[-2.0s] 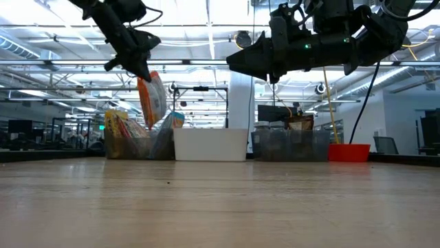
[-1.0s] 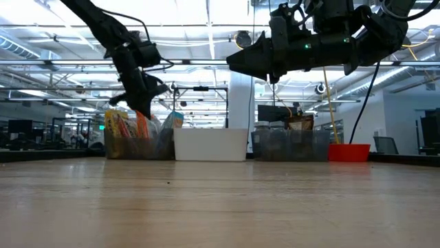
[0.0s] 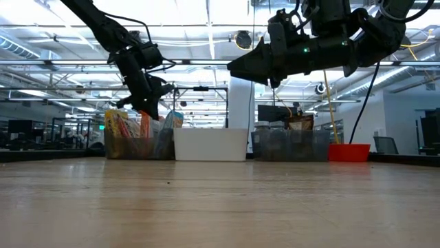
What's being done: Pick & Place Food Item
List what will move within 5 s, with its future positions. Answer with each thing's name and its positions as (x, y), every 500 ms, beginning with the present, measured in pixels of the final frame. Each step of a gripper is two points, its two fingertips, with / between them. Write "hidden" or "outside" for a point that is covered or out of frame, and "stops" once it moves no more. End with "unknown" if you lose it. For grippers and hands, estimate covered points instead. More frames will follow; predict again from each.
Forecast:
robot's left gripper: (156, 124)/(158, 123) (153, 114)/(162, 110) (147, 61)/(151, 54) (130, 53)/(129, 45) (120, 49)/(116, 42) (116, 58)/(112, 51) (117, 67)/(113, 60) (116, 68)/(111, 62) (116, 72)/(111, 66) (116, 72)/(111, 66) (118, 79)/(113, 73)
robot's right gripper: (227, 67)/(230, 74) (228, 70)/(231, 76) (230, 81)/(234, 85) (231, 83)/(235, 86) (257, 55)/(259, 59) (306, 53)/(306, 55) (323, 62)/(323, 62) (326, 70)/(326, 70) (327, 82)/(327, 82) (333, 78)/(333, 78) (334, 83)/(334, 83)

